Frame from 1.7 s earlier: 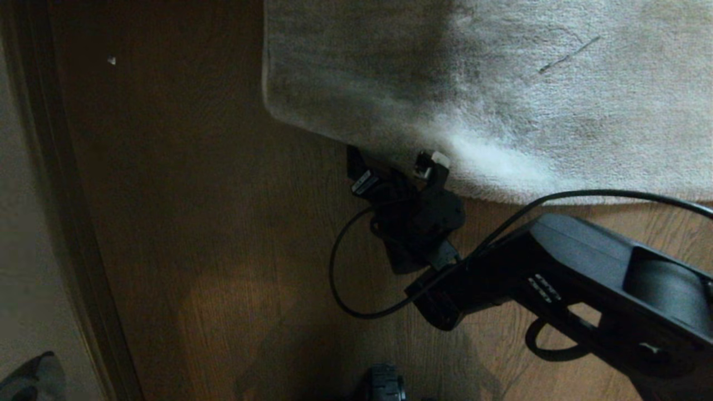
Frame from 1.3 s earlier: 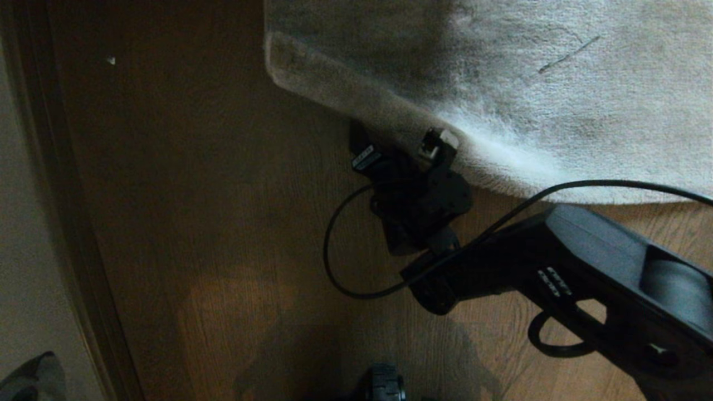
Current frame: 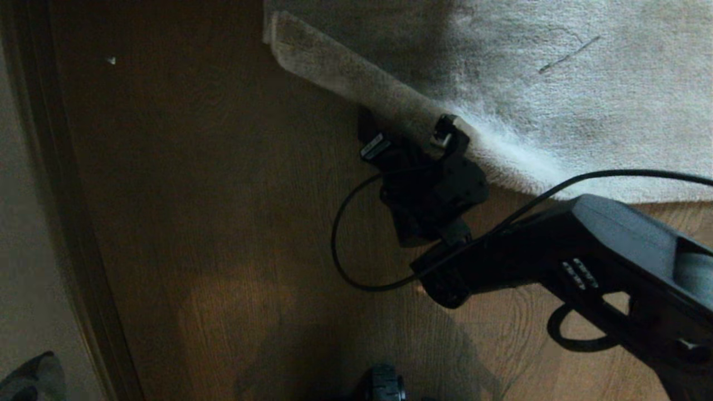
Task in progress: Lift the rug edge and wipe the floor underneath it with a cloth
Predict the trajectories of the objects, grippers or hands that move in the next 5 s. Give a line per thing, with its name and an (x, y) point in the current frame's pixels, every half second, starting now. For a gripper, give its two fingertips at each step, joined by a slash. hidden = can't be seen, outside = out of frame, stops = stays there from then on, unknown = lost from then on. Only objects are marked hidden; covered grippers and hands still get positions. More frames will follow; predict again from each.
light gray rug: (510, 85) (507, 83) (505, 85) (504, 85) (504, 86) (504, 85) (503, 87) (500, 89) stops
robot's right gripper: (368, 97)/(408, 124) (346, 72)/(390, 107) (340, 79)/(384, 113) (344, 82)/(378, 122) (354, 70)/(376, 117) (357, 55)/(370, 107) (336, 56)/(348, 108) (319, 64)/(333, 114) (308, 74)/(325, 123) (304, 80)/(323, 128) (303, 99)/(311, 117)

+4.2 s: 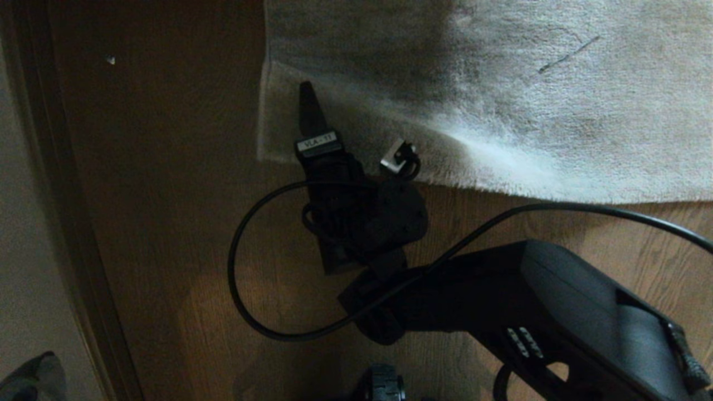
light gray rug: (496, 92) (496, 91) (497, 90) (497, 88) (498, 87) (504, 84) (520, 78) (531, 72) (539, 68) stops
robot's right gripper: (305, 80)/(323, 128) (304, 89)/(319, 123) (300, 106)/(304, 114) (295, 106)/(299, 114) (285, 90)/(291, 98) (314, 70)/(318, 79) (368, 33)/(370, 43) outside/(388, 1) outside outside outside

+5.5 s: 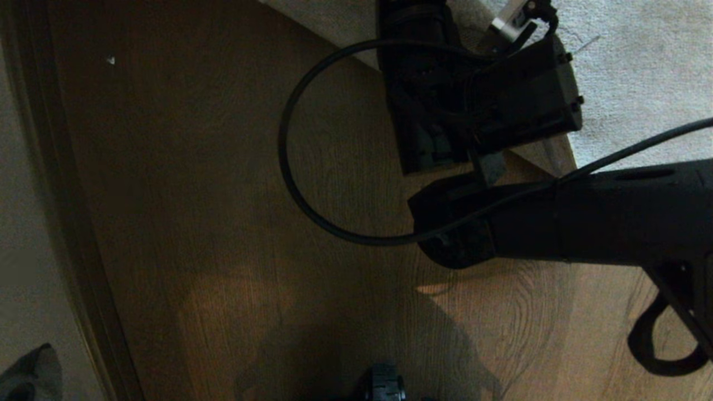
gray and black cloth: (27, 383) (37, 374) (61, 364) (127, 346) (215, 317) (288, 294) (346, 269) (397, 243) (412, 217) (394, 192) (377, 172)
robot's left gripper: outside outside (73, 370)/(77, 372) (137, 322)/(141, 325) (223, 285)/(227, 287) (292, 263)/(296, 265) (362, 244)/(365, 245) (412, 215)/(415, 216) (418, 198)/(421, 199) (394, 174)/(397, 174) (366, 160)/(369, 160)

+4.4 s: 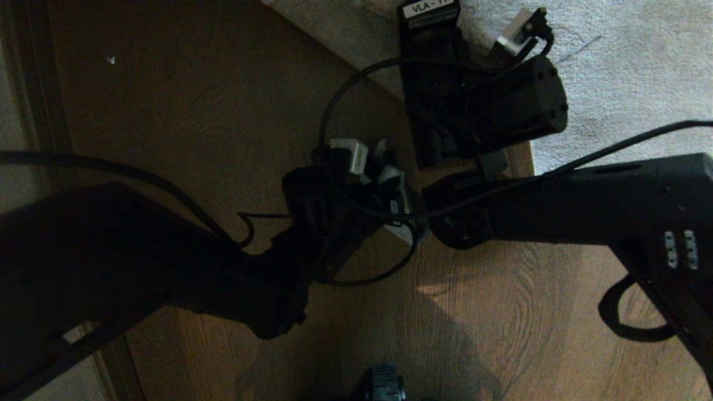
gray and black cloth: (398, 196) (380, 176) (363, 157) (340, 137) (313, 121) (304, 118) (327, 133) (349, 129) (345, 123) (328, 114) (288, 107)
robot's left gripper: (398, 177)/(401, 177) (371, 163)/(374, 163) (358, 140)/(361, 140) (332, 126)/(335, 126) (305, 108)/(308, 108) (297, 105)/(301, 104) (324, 121)/(328, 121) (349, 105)/(352, 105) (342, 111)/(345, 111) (321, 103)/(324, 102) (291, 95)/(294, 95)

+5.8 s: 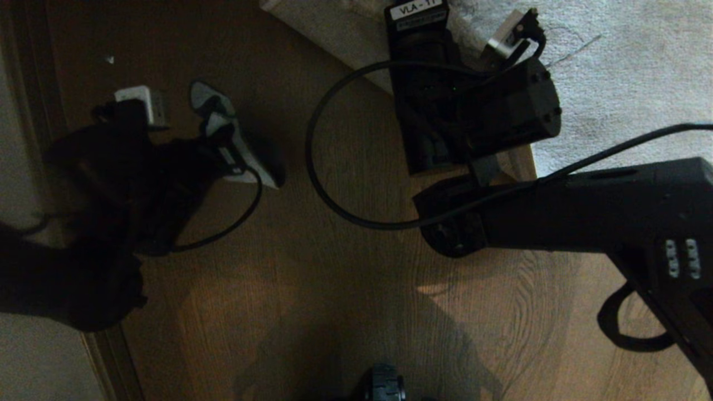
light gray rug: (534, 72) (534, 72) (534, 72) (534, 72) (534, 72) (534, 72) (534, 72) (535, 72) (537, 71) (542, 68) (547, 66)
gray and black cloth: (237, 137) (245, 175) (271, 194) (301, 191) (333, 181) (364, 172) (341, 160) (314, 148) (286, 139) (246, 151) (262, 162)
robot's left gripper: (232, 126)/(235, 125) (238, 163)/(242, 163) (261, 181)/(265, 181) (301, 166)/(304, 166) (341, 157)/(345, 157) (363, 156)/(366, 156) (357, 151)/(360, 151) (322, 140)/(325, 140) (278, 128)/(281, 128) (237, 139)/(240, 139) (250, 158)/(253, 158)

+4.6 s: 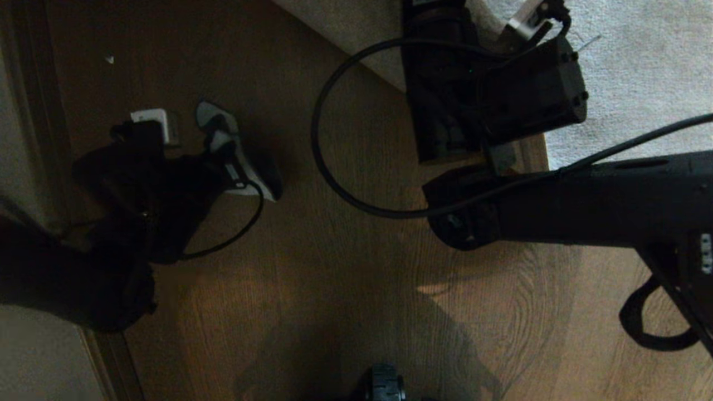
gray and black cloth: (238, 154) (268, 163) (307, 161) (346, 142) (347, 133) (333, 127) (310, 116) (279, 105) (262, 104) (288, 135) (315, 157)
robot's left gripper: (234, 145)/(237, 144) (258, 159)/(262, 159) (301, 146)/(305, 146) (343, 126)/(346, 126) (346, 117)/(349, 116) (328, 116)/(331, 116) (306, 108)/(309, 108) (277, 98)/(280, 97) (253, 91)/(256, 91) (289, 121)/(293, 121) (313, 144)/(316, 144)

